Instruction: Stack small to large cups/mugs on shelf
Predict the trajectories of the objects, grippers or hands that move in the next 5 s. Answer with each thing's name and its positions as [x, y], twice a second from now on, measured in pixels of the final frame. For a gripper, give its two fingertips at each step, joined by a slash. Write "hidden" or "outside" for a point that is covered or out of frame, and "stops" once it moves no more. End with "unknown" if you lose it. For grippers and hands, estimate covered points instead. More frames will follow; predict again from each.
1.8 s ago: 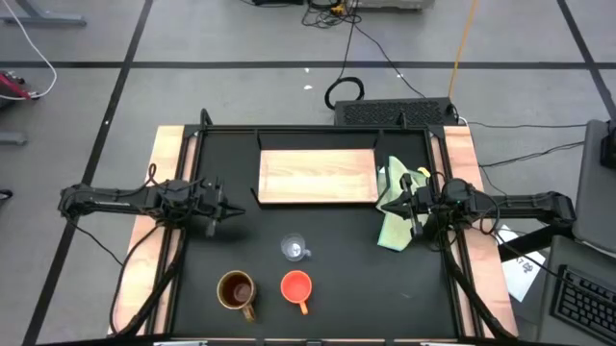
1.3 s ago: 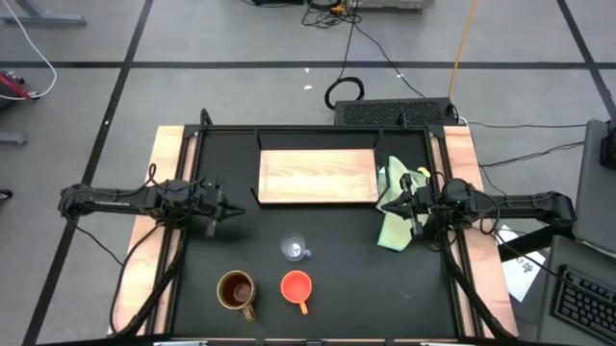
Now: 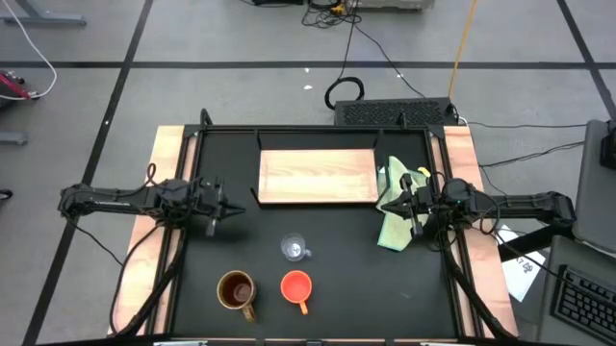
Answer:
right gripper: [381, 209]/[381, 207] [382, 208]/[382, 206] [375, 210]/[375, 208] [353, 219]/[351, 214] [329, 232]/[325, 221] [310, 242]/[303, 227] [307, 241]/[299, 227] [306, 241]/[297, 228] [307, 244]/[297, 232] [302, 246]/[292, 235] [302, 247]/[292, 237]

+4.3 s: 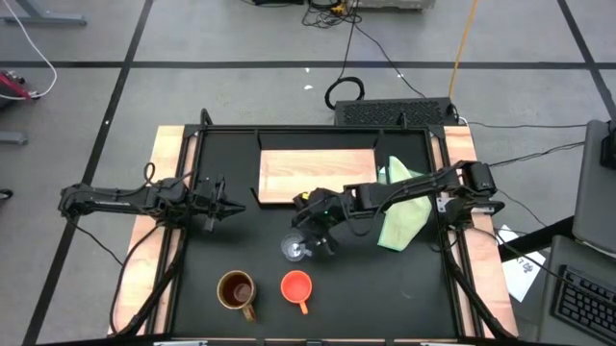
small clear cup: [295, 248] [295, 248] [295, 248] [295, 248] [295, 248] [297, 248] [299, 249] [299, 246] [296, 240] [300, 227] [304, 214]
right gripper: [302, 245]/[292, 234] [302, 246]/[292, 236] [302, 247]/[293, 240] [303, 249]/[294, 244] [304, 249]/[296, 245] [304, 246]/[297, 244] [302, 243]/[298, 243] [302, 239]/[298, 239] [300, 232]/[296, 232] [304, 216]/[300, 215] [307, 201]/[304, 198]

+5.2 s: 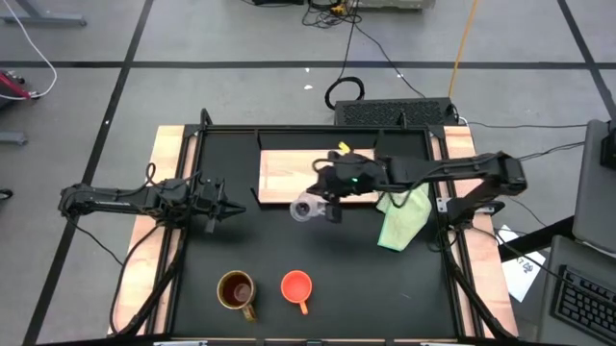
small clear cup: [306, 209] [326, 198] [334, 189] [338, 179] [343, 170] [344, 173] [343, 178] [337, 181] stops
right gripper: [309, 194]/[306, 191] [332, 185]/[330, 182] [339, 177]/[337, 175] [343, 169]/[340, 167] [346, 161]/[343, 159] [346, 165]/[344, 163] [345, 172]/[342, 170] stops

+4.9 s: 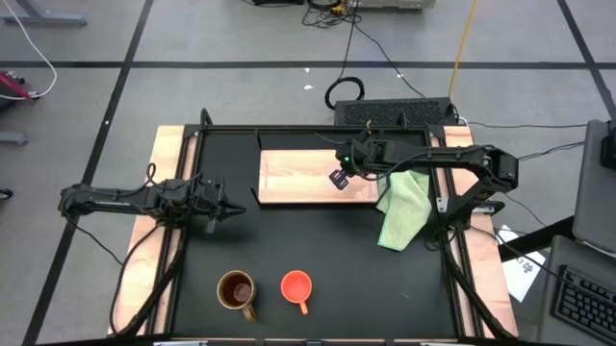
left gripper: [246, 210]/[246, 209] [246, 210]/[246, 209] [247, 209]/[247, 207] [248, 204]/[248, 202] [249, 198]/[249, 196] [270, 189]/[270, 187] [281, 187]/[281, 185] [299, 175]/[299, 172] [323, 167]/[322, 159] [327, 160]/[334, 157] [326, 161]/[336, 159]
right gripper: [343, 174]/[339, 170] [343, 176]/[337, 169] [344, 176]/[335, 167] [345, 174]/[336, 164] [346, 172]/[337, 160] [344, 173]/[341, 156] [367, 172]/[370, 162] [377, 176]/[380, 167] [380, 183]/[384, 173] [388, 185]/[391, 175] [388, 185]/[391, 176]

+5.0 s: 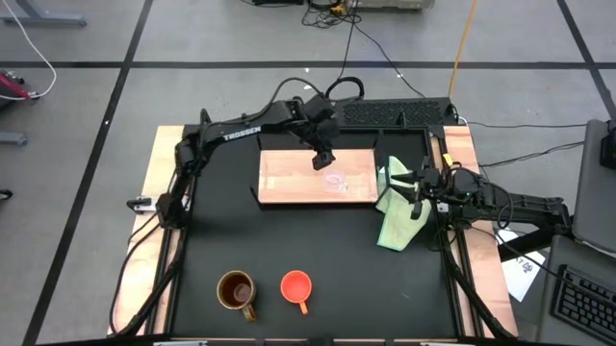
left gripper: [326, 161]/[336, 159] [322, 162]/[331, 159] [322, 164]/[332, 160] [322, 169]/[331, 165] [323, 170]/[332, 166] [323, 171]/[333, 167] [323, 173]/[332, 169] [324, 177]/[333, 173] [324, 178]/[333, 175] [323, 180]/[331, 176] [321, 181]/[328, 179]

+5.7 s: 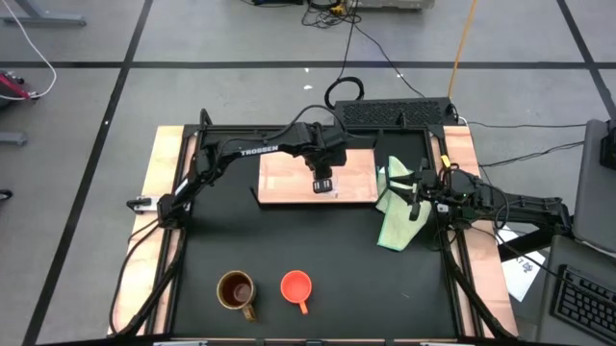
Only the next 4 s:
small clear cup: [328, 185] [325, 186] [321, 186] [314, 185] [309, 180] [298, 175] [279, 178] [275, 189] [273, 190]
left gripper: [318, 183]/[323, 182] [315, 183]/[320, 183] [311, 183]/[315, 183] [304, 182]/[308, 182] [299, 176]/[303, 176] [287, 171]/[291, 171] [269, 176]/[272, 176] [265, 186]/[269, 186] [263, 187]/[266, 187]

